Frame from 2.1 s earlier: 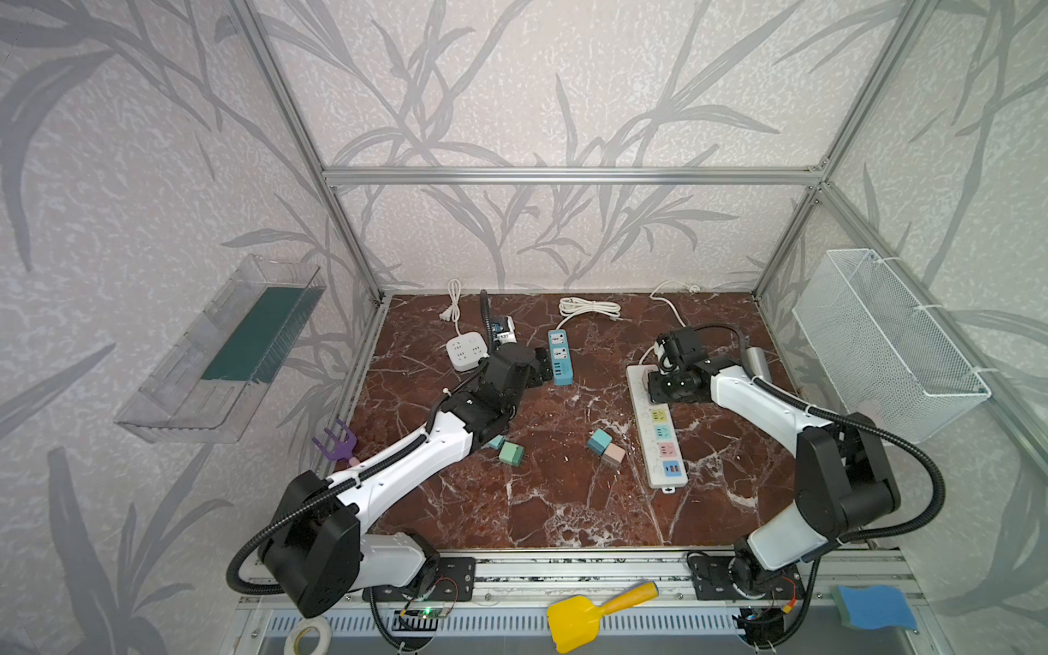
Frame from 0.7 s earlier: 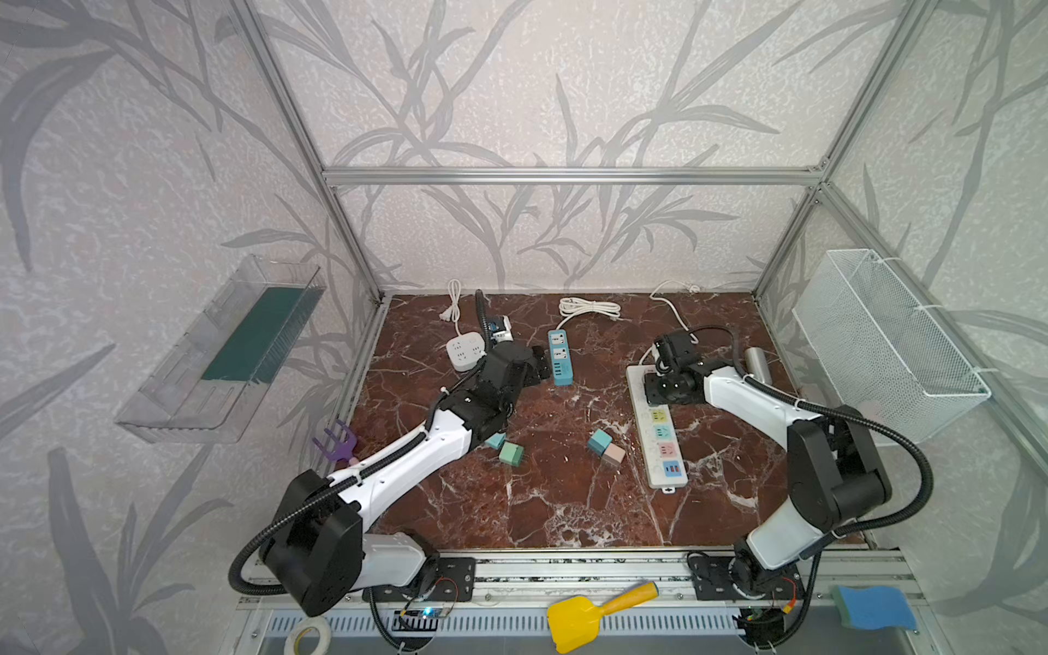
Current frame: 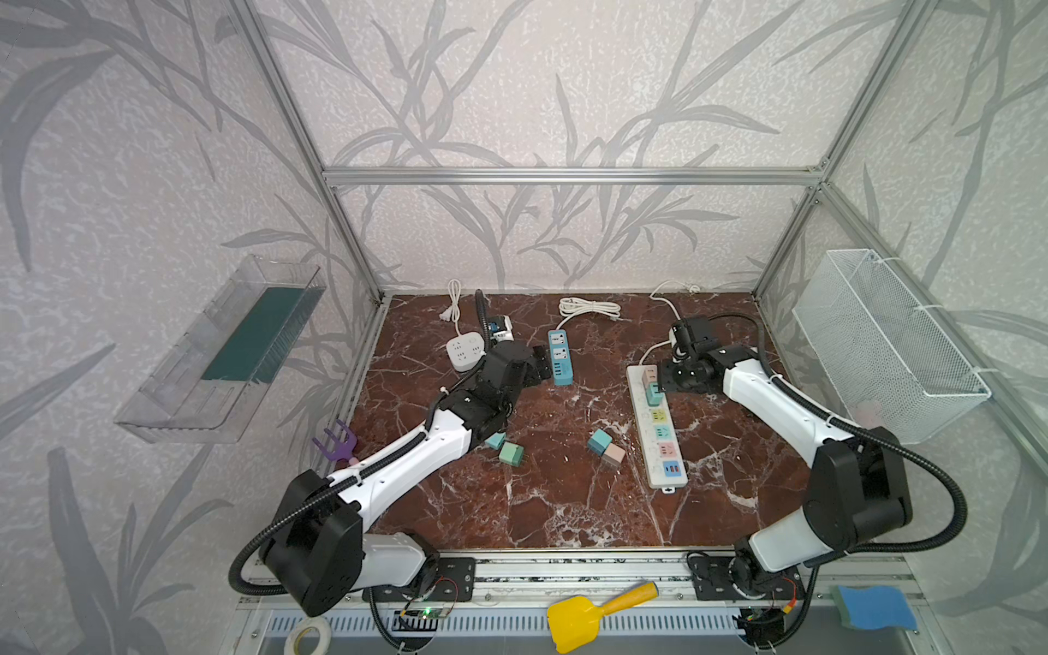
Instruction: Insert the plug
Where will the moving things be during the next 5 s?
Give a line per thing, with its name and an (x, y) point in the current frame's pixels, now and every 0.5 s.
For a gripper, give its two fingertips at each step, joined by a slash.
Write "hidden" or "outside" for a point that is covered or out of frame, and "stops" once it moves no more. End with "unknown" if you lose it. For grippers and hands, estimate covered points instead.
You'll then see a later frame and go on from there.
robot's left gripper: (505, 355)/(542, 347) (505, 354)/(542, 346) (509, 356)/(545, 349) (516, 345)/(552, 344) (544, 336)/(572, 338) (548, 347)/(576, 352) (547, 350)/(575, 354) (550, 356)/(578, 360) (553, 363)/(581, 367) (577, 382)/(602, 395) (582, 425)/(601, 441)
robot's right gripper: (658, 379)/(682, 379) (657, 387)/(680, 387) (659, 384)/(683, 385) (667, 429)/(683, 433) (680, 417)/(693, 421) (676, 414)/(691, 420) (673, 413)/(690, 421) (673, 413)/(690, 421) stops

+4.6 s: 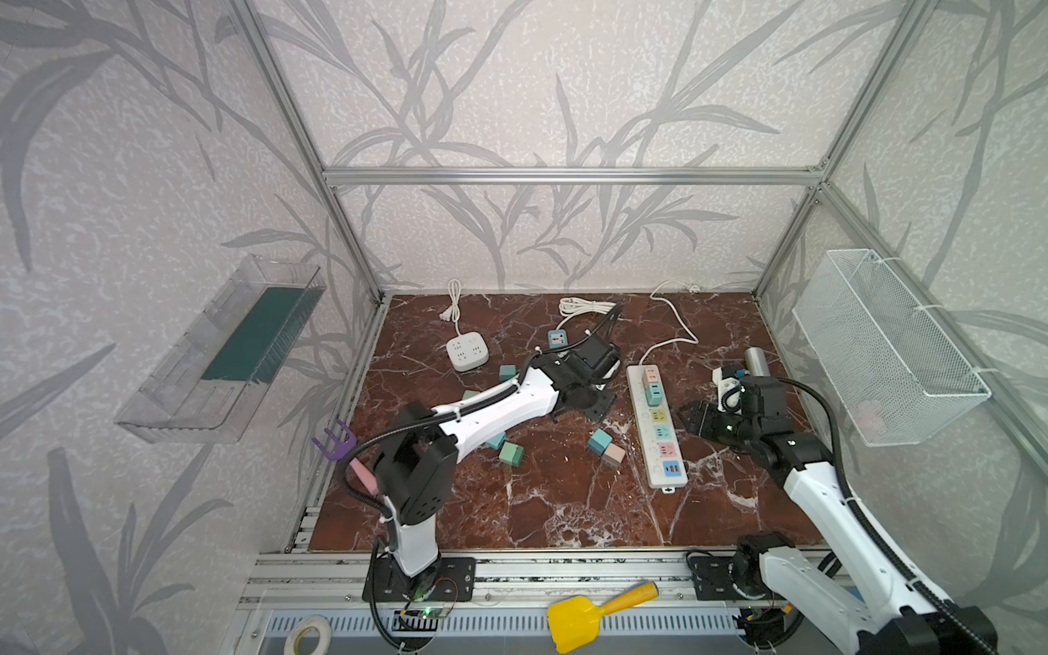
teal plug adapter: (599, 440) hidden hidden hidden hidden hidden hidden hidden (617, 416) (624, 409) (631, 401)
robot's left gripper: (585, 394)/(607, 408) (585, 429)/(604, 447) (585, 438)/(604, 454) (589, 435)/(608, 449) (587, 437)/(605, 449) (588, 441)/(605, 452) (591, 441)/(605, 451) (601, 415)/(615, 426) (611, 413)/(622, 429) (617, 411)/(627, 428) (592, 385)/(621, 414)
robot's right gripper: (676, 411)/(696, 418) (677, 413)/(698, 419) (678, 414)/(698, 421) (678, 414)/(698, 421) (677, 414)/(698, 420) (677, 414)/(697, 421) (677, 415)/(697, 422) (670, 409)/(686, 413) (624, 404)/(641, 399) (615, 413)/(625, 410) (622, 398)/(631, 395)

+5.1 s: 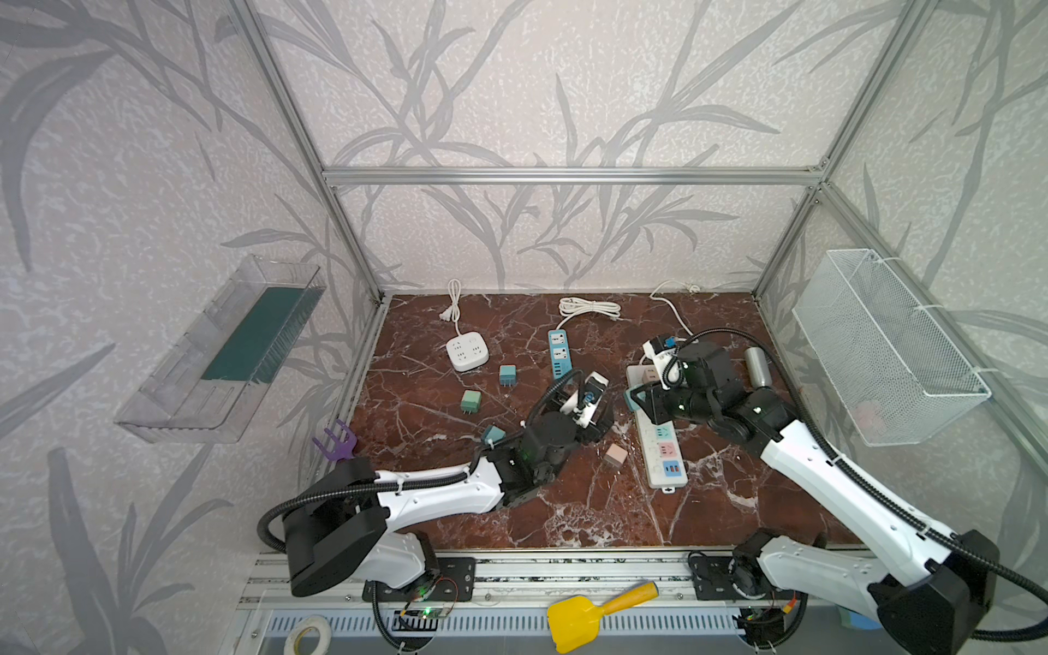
teal plug adapter: (632, 400) hidden (665, 409) (660, 408) (658, 408) (658, 408) (657, 408) hidden hidden (658, 409) (658, 409)
robot's left gripper: (574, 373)/(610, 397) (516, 361)/(561, 363) stops
robot's right gripper: (632, 395)/(642, 392) (667, 406)/(678, 404) (661, 408)/(671, 407) (657, 407)/(668, 406) (656, 406)/(666, 405) (654, 406)/(665, 405) (652, 408)/(662, 407) (651, 408)/(661, 407) (644, 399)/(670, 398) (657, 403)/(683, 403) (655, 398)/(681, 400)

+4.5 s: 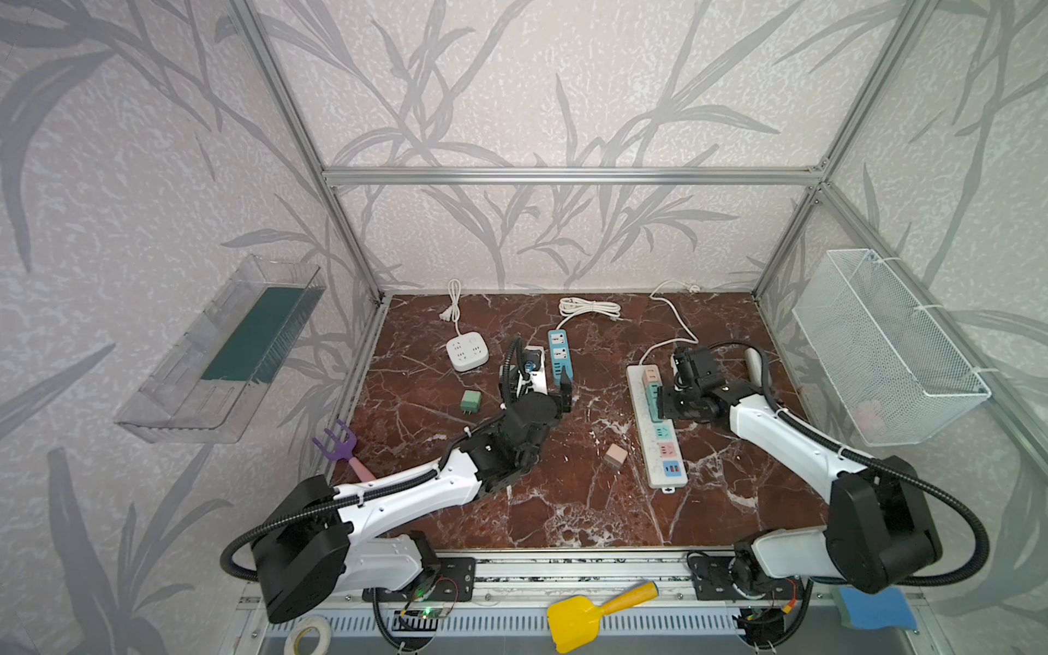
long white power strip: (657, 426) (657, 426) (657, 426) (657, 426) (657, 426) (657, 426) (657, 426) (657, 426) (657, 426) (650, 418) (639, 400)
teal plug adapter: (653, 395) (653, 395) (653, 395) (653, 395) (653, 395) (653, 395) (653, 395) (653, 395) (653, 395) (650, 387) (640, 372)
teal plug adapter: (658, 409) (658, 409) (658, 409) (658, 409) (658, 409) (658, 409) (658, 409) (658, 409) (658, 409) (652, 402) (640, 386)
robot's left gripper: (522, 366)/(564, 369) (523, 364)/(564, 367) (542, 356)/(579, 363) (592, 391)/(620, 412) (584, 444)/(612, 468) (600, 454)/(626, 474) (603, 454)/(620, 467) (610, 449)/(623, 460) (594, 451)/(607, 461) (578, 455)/(593, 466) (566, 457)/(587, 472)
robot's right gripper: (657, 403)/(683, 403) (655, 399)/(681, 400) (664, 405)/(691, 407) (692, 409)/(729, 414) (659, 443)/(697, 449) (664, 439)/(697, 444) (665, 440)/(698, 445) (663, 446)/(695, 451) (652, 457)/(685, 459) (640, 453)/(673, 453) (623, 430)/(658, 431)

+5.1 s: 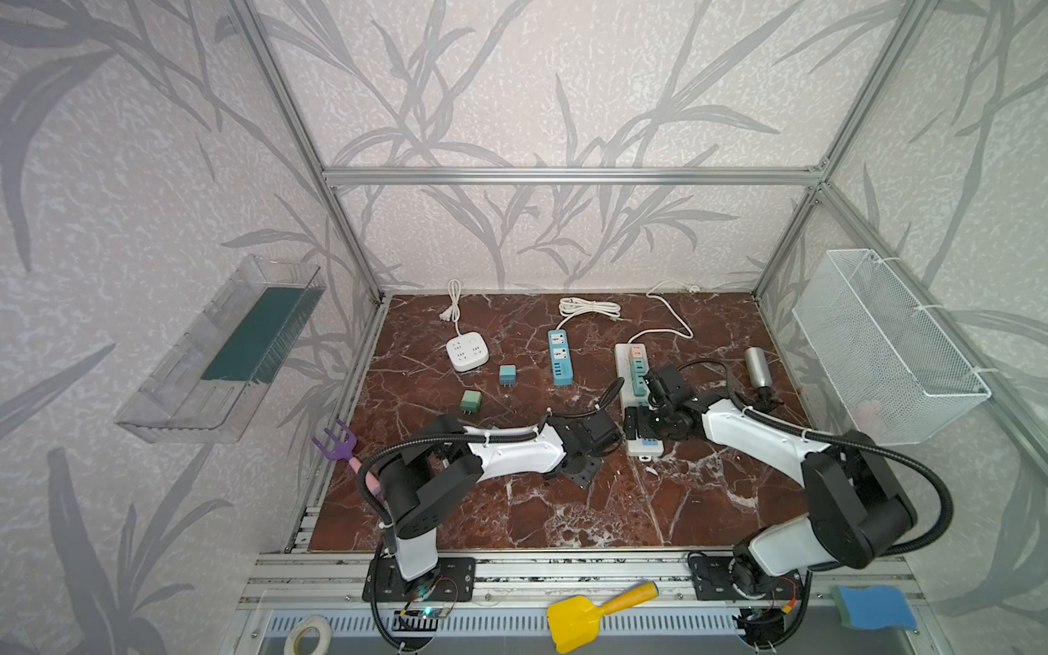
robot's left gripper: (566, 458)/(587, 473) (568, 460)/(587, 474) (576, 459)/(589, 470) (594, 439)/(605, 453) (609, 430)/(620, 445) (610, 431)/(621, 446) (591, 423)/(612, 442) (533, 432)/(559, 440) (508, 437)/(534, 440) (495, 431)/(523, 433) (497, 431)/(525, 434)
robot's right gripper: (624, 427)/(660, 429) (642, 430)/(680, 430) (650, 434)/(688, 434) (645, 437)/(663, 436) (619, 435)/(634, 432) (606, 440)/(615, 438) (617, 430)/(626, 428) (646, 415)/(657, 413) (639, 402)/(650, 401) stops

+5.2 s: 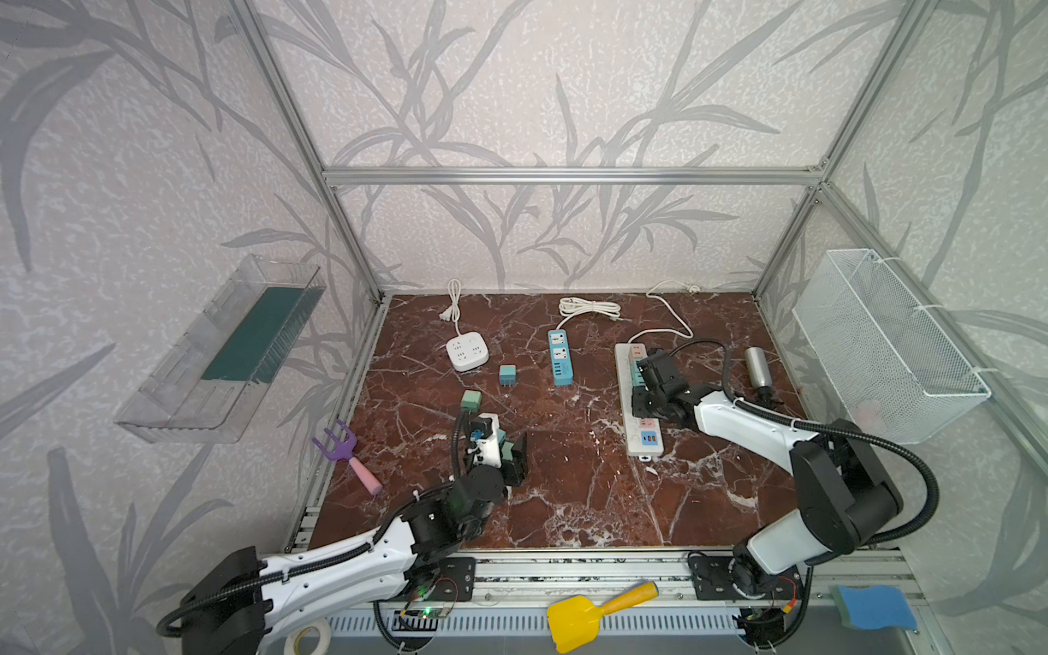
robot's left gripper: (497, 431)/(526, 434) (498, 428)/(526, 431) (494, 426)/(522, 428) (491, 414)/(520, 415) (501, 412)/(531, 414) (494, 400)/(526, 398) (490, 411)/(521, 405) (497, 368)/(521, 365) (496, 376)/(518, 376) (498, 376)/(516, 376) (509, 368)/(523, 368)
robot's right gripper: (637, 401)/(647, 401) (634, 397)/(645, 398) (634, 403)/(659, 403) (647, 378)/(671, 379) (640, 384)/(662, 385) (641, 385)/(662, 386) (641, 385)/(666, 387) (646, 371)/(673, 374) stops

